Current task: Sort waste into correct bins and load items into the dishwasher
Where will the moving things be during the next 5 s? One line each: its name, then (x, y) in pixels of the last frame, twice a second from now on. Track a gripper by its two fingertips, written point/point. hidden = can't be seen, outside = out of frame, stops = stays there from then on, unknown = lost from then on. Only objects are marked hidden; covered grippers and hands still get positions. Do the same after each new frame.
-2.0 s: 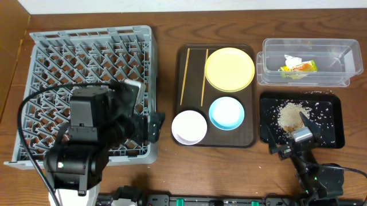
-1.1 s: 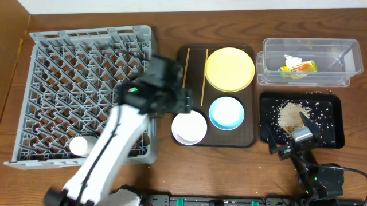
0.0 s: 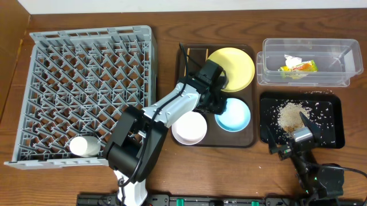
wooden chopstick: (204, 78) (204, 78) (204, 78) (202, 80) (195, 79) (170, 67) (159, 75) (148, 83) (143, 84) stops
left gripper: (226, 105)/(218, 112) (210, 94)/(198, 92) (206, 83)/(196, 80) (205, 84)/(198, 82) (198, 81)/(193, 80) (173, 68)/(168, 68) (166, 73)/(158, 72) (159, 78)/(148, 77) (182, 73)/(172, 71) (192, 74)/(183, 71) (191, 75)/(185, 73)

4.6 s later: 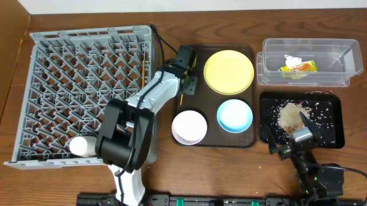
wooden chopstick: (185, 77) (188, 77) (176, 66) (151, 83) (142, 90) stops
light blue bowl: (235, 116) (235, 116) (235, 116) (235, 116) (235, 116) (235, 116) (235, 116) (236, 112) (211, 96) (166, 91) (120, 87)
left gripper: (192, 74)/(183, 72) (190, 75)/(186, 74) (178, 68)/(174, 66) (156, 77)/(150, 77) (155, 82)/(146, 80) (190, 93)/(181, 95) (221, 107)/(214, 112) (226, 108)/(220, 113) (200, 95)/(196, 99) (155, 91)/(154, 96) (109, 88)/(112, 93)

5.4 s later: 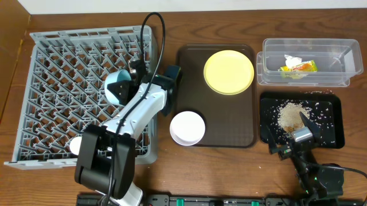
light blue bowl: (119, 87) (118, 87) (127, 94) (131, 100) (136, 105) (136, 106) (136, 106) (136, 106) (136, 106) (136, 106) hidden
pale pink bowl: (188, 128) (188, 128) (188, 128) (191, 128) (195, 128) (206, 126) (205, 121) (151, 99) (104, 90) (94, 95) (100, 99)
left gripper: (107, 86)/(111, 92) (106, 89)/(110, 94) (112, 98)/(119, 106) (149, 109)/(148, 116) (185, 119)/(177, 125) (200, 119)/(191, 124) (197, 117)/(190, 121) (154, 98)/(149, 103) (100, 92)/(101, 97) (79, 96)/(83, 101) (85, 98)/(88, 104)

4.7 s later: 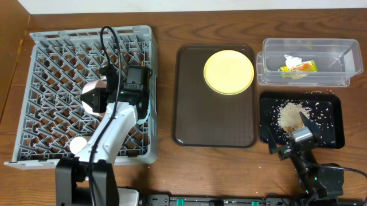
pale pink bowl: (95, 98) (103, 100) (106, 103) (105, 106) (106, 106) (112, 105) (116, 111) (120, 118) (122, 122) stops
yellow plate: (229, 72) (229, 72) (229, 72) (229, 72) (229, 72) (229, 72) (229, 72) (229, 72) (229, 72) (229, 72) (236, 81)
left gripper: (81, 97)/(84, 102) (87, 99)/(91, 105) (91, 104)/(95, 110) (92, 111)/(96, 116) (94, 109)/(99, 114) (118, 97)/(105, 100) (135, 93)/(119, 92) (150, 90)/(134, 88) (172, 85)/(159, 84) (205, 76)/(199, 81) (215, 78)/(211, 82)

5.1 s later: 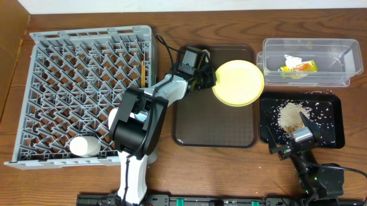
yellow plate: (238, 83) (221, 57) (138, 47) (103, 67) (84, 75) (89, 75) (89, 83) (91, 88) (92, 90) (92, 90) (85, 80)
left gripper: (216, 79)/(213, 82) (197, 57)/(193, 60) (112, 59)/(109, 64) (85, 80)/(82, 84) (73, 88)/(70, 91) (83, 84)/(79, 85) (82, 91)/(78, 93) (70, 96)/(66, 100) (66, 99)/(63, 104) (74, 99)/(70, 105) (74, 101)/(70, 105)

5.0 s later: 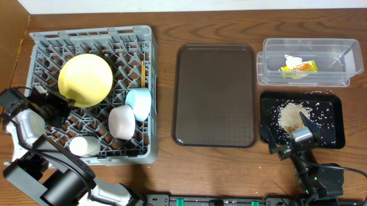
yellow plate: (85, 80) (86, 77) (87, 74) (102, 80) (105, 78) stops
left gripper: (74, 101)/(70, 105) (78, 94)/(73, 96) (81, 86)/(77, 87) (96, 87)/(92, 88) (114, 83)/(100, 84) (135, 92)/(115, 86) (158, 88)/(135, 85) (164, 67)/(132, 65) (168, 98)/(121, 99) (165, 113)/(130, 111) (164, 120)/(133, 116)

